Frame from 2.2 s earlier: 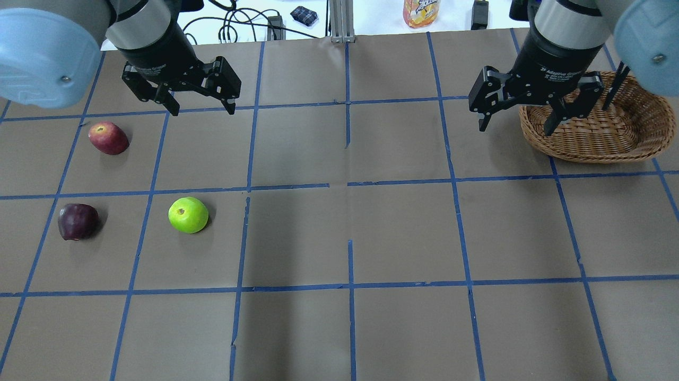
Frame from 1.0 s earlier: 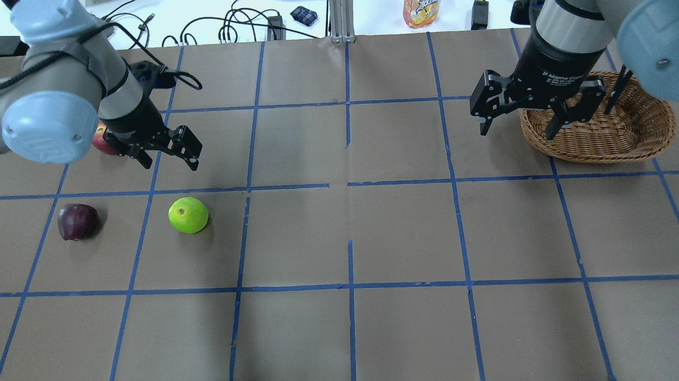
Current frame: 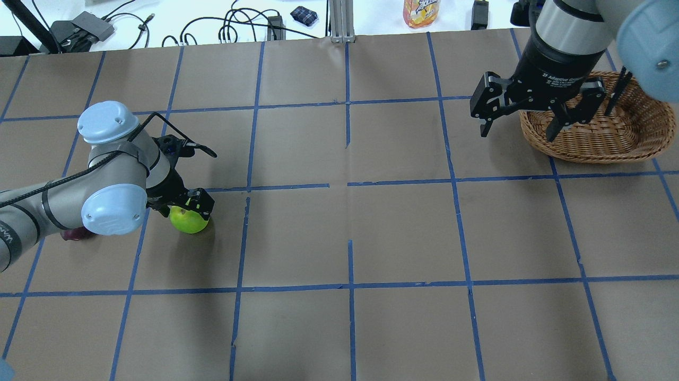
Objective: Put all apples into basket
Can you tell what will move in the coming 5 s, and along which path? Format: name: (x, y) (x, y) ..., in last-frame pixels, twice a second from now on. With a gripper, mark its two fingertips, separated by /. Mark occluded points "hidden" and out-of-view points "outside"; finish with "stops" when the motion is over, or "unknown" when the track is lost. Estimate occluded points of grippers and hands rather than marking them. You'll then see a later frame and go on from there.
green apple: (188, 215) (209, 201) (231, 188) (286, 179) (325, 176) (334, 176) (343, 176) stops
robot's left gripper: (170, 214)/(207, 216) (175, 211)/(207, 213) (201, 192)/(234, 189) (284, 176)/(317, 166) (323, 182)/(355, 173) (323, 176)/(359, 167) (266, 152)/(308, 146) (147, 140)/(191, 144) (64, 158)/(105, 166) (38, 186)/(73, 197) (59, 208)/(91, 219)
robot's right gripper: (485, 132)/(545, 137) (485, 133)/(544, 137) (485, 133)/(544, 137) (484, 133)/(544, 137) (482, 133)/(541, 137) (476, 136)/(532, 140) (452, 129)/(503, 132) (378, 130)/(422, 136) (345, 147)/(384, 156) (339, 157)/(376, 165) (332, 162)/(368, 170)

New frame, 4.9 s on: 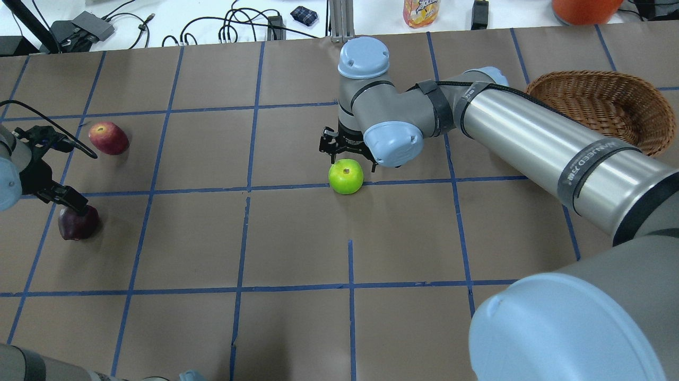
green apple: (346, 176) (346, 176) (346, 175) (375, 153) (471, 104) (546, 96) (592, 102) (629, 110) (628, 116) stops
dark purple apple: (78, 221) (79, 221) (82, 220) (126, 209) (238, 188) (306, 176) (327, 178) (346, 179) (359, 179) (368, 180) (368, 180)
robot's left gripper: (56, 205)/(88, 216) (69, 215)/(99, 224) (75, 213)/(101, 220) (124, 201)/(153, 204) (231, 184)/(262, 176) (318, 175)/(347, 164) (326, 177)/(361, 163) (289, 147)/(327, 133) (182, 101)/(225, 98) (98, 105)/(138, 108) (73, 126)/(106, 133)
robot's right gripper: (333, 162)/(370, 170) (331, 167)/(366, 174) (332, 169)/(364, 176) (363, 137)/(396, 147) (459, 91)/(496, 99) (561, 91)/(600, 90) (602, 100)/(640, 95) (610, 109)/(646, 103) (612, 114)/(651, 107) (613, 106)/(655, 99) (531, 94)/(572, 90)

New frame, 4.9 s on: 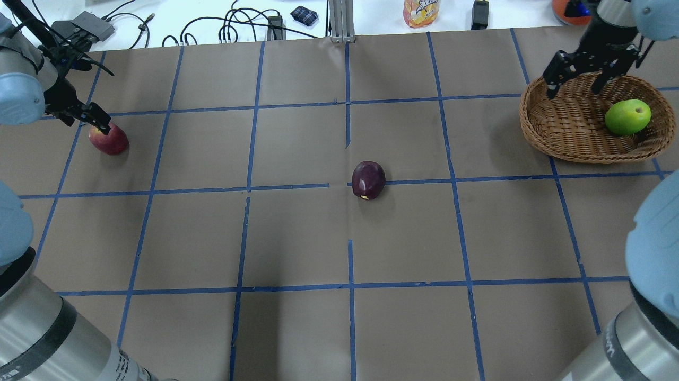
dark purple apple: (368, 180) (368, 180) (368, 180) (368, 180) (367, 181) (364, 182) (377, 166) (475, 126) (548, 111) (599, 106) (598, 112)
red apple: (108, 138) (108, 137) (105, 135) (115, 125) (155, 130) (207, 140) (282, 163) (335, 176) (348, 176) (354, 176) (354, 176)
robot's left gripper: (71, 122)/(106, 129) (84, 135)/(115, 143) (88, 130)/(114, 137) (98, 118)/(124, 124) (135, 127)/(165, 130) (203, 143)/(235, 142) (263, 164)/(295, 159) (323, 180)/(352, 172) (334, 180)/(367, 169) (312, 171)/(352, 160) (248, 162)/(295, 153)
robot's right gripper: (554, 96)/(595, 91) (433, 105)/(475, 105) (363, 128)/(402, 134) (352, 153)/(389, 158) (351, 165)/(387, 170) (349, 180)/(383, 184) (364, 164)/(395, 168) (467, 121)/(502, 125) (556, 99)/(592, 96) (582, 109)/(616, 105) (579, 119)/(611, 115)

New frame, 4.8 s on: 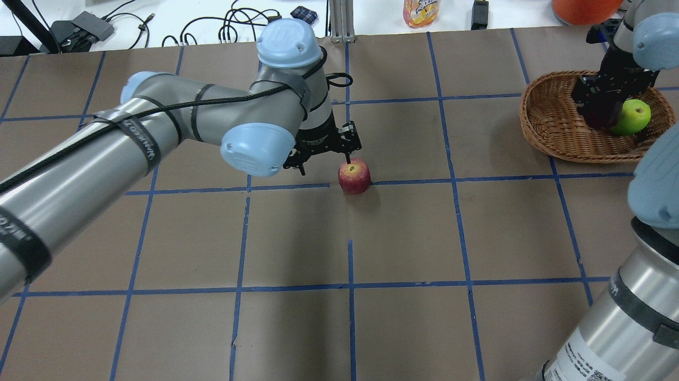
red apple: (354, 176) (354, 176) (354, 176) (354, 176) (354, 176) (354, 176) (354, 176) (354, 176) (354, 175) (354, 169) (405, 143)
robot's left gripper: (282, 167)/(326, 157) (212, 168)/(264, 162) (169, 157)/(224, 154) (169, 138)/(223, 132) stops
robot's right gripper: (580, 115)/(613, 110) (579, 120)/(612, 116) (585, 115)/(625, 108) (542, 102)/(583, 99) (427, 108)/(470, 114) (355, 130)/(393, 138) (331, 148)/(366, 156) (336, 160)/(371, 167) (338, 173)/(373, 180) (342, 167)/(371, 173) (398, 124)/(431, 133)

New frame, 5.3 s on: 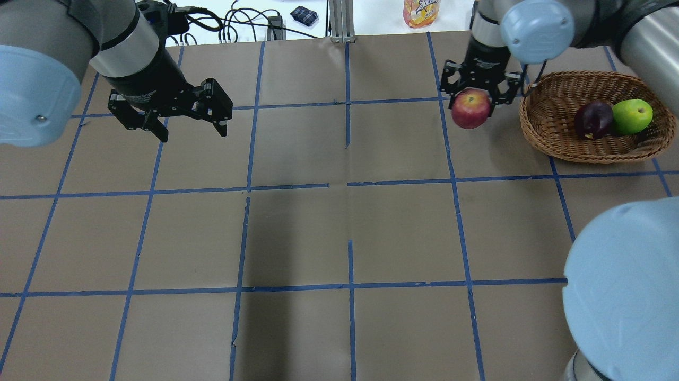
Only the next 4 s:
red apple: (471, 108) (537, 106) (560, 110) (557, 116) stops
robot's right gripper: (462, 105)/(497, 112) (534, 103)/(570, 103) (541, 114)/(574, 114) (539, 117)/(572, 117) (545, 115)/(586, 115) (535, 89)/(582, 87) (481, 98)/(536, 96) (469, 138)/(525, 136) (481, 145)/(539, 146)

